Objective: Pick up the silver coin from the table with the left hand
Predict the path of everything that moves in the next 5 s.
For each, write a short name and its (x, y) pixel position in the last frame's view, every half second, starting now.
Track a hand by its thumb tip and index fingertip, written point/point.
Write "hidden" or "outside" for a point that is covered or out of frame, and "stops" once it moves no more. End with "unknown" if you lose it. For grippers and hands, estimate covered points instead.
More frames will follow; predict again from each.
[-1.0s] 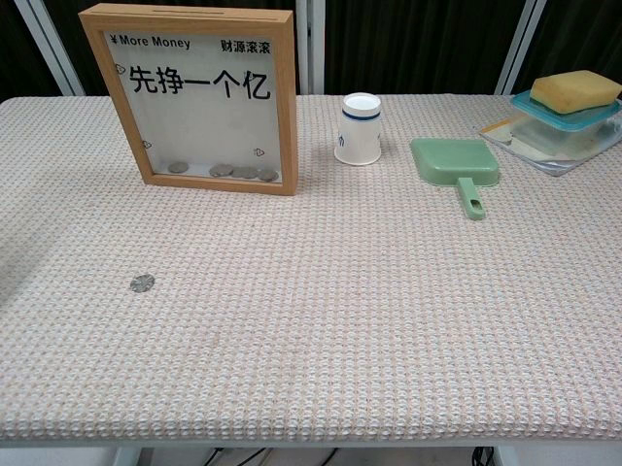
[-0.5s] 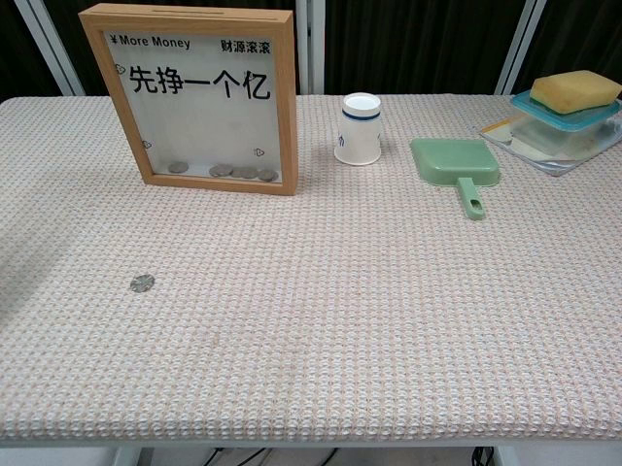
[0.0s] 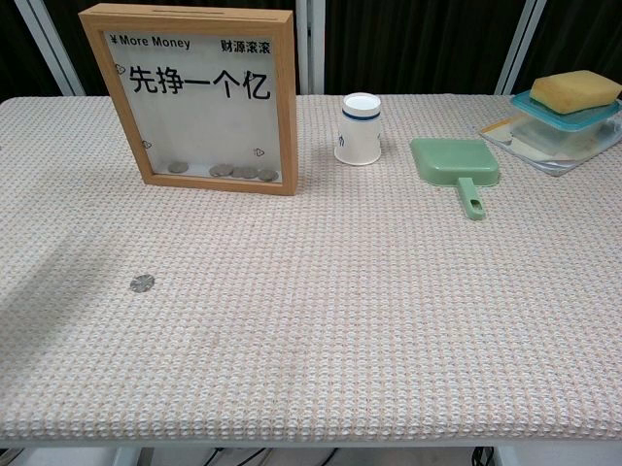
silver coin: (142, 282) (142, 282) (142, 282) (142, 282) (142, 282) (142, 283) (143, 283) (144, 283) (145, 280) (147, 276) (125, 250)
left robot hand: outside (70, 303)/(126, 213) (117, 305)/(151, 248) (124, 304)/(148, 262) (130, 304)/(149, 273) (130, 301)/(148, 278) (133, 296)/(150, 279) (138, 290)/(152, 275) (143, 285)/(151, 272) (145, 277)/(148, 270) (123, 250)/(124, 244)

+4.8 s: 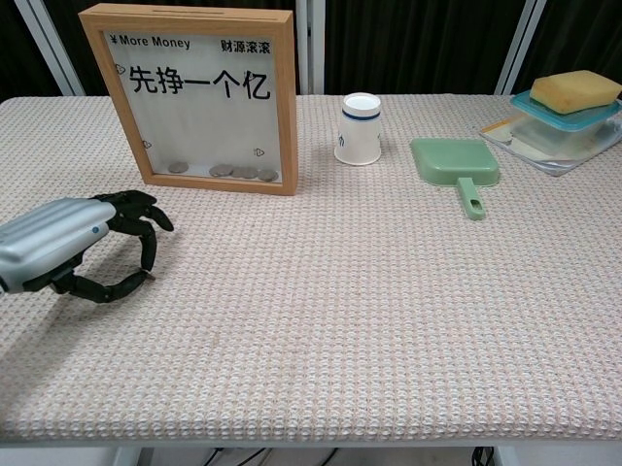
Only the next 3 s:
silver coin: (147, 275) (91, 213) hidden hidden hidden (171, 3) (168, 8)
left robot hand: (146, 274)/(147, 269) (88, 214)/(89, 208) outside outside outside (166, 3)/(173, 1) (166, 9)/(172, 3)

